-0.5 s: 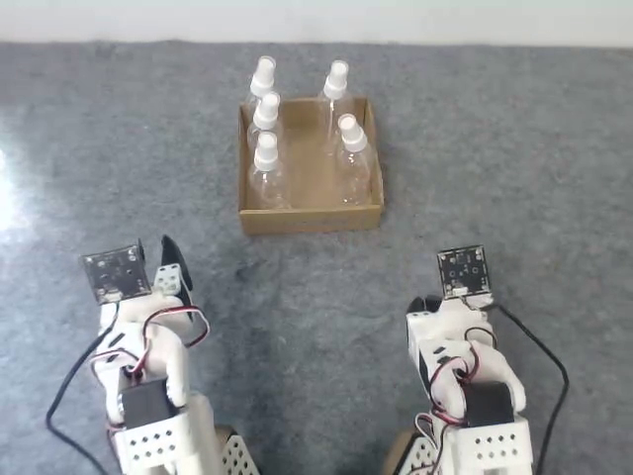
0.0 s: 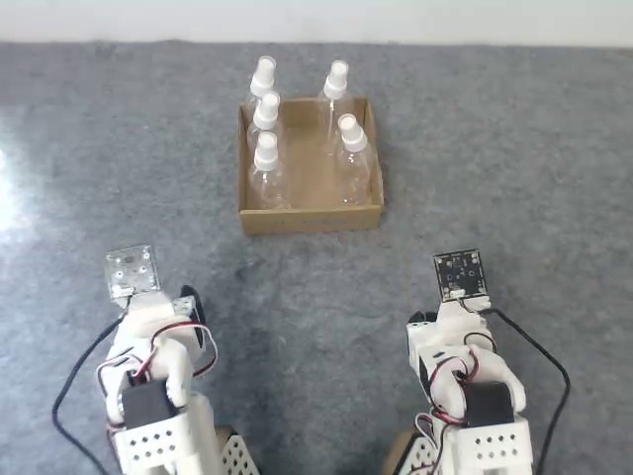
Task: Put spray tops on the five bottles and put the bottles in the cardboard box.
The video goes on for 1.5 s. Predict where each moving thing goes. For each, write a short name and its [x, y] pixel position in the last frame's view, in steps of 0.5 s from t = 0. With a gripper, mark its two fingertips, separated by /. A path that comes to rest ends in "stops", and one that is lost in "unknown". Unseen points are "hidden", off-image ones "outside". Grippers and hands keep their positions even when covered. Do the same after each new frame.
left gripper: [185, 286]/[160, 291] [190, 300]/[166, 306] stops

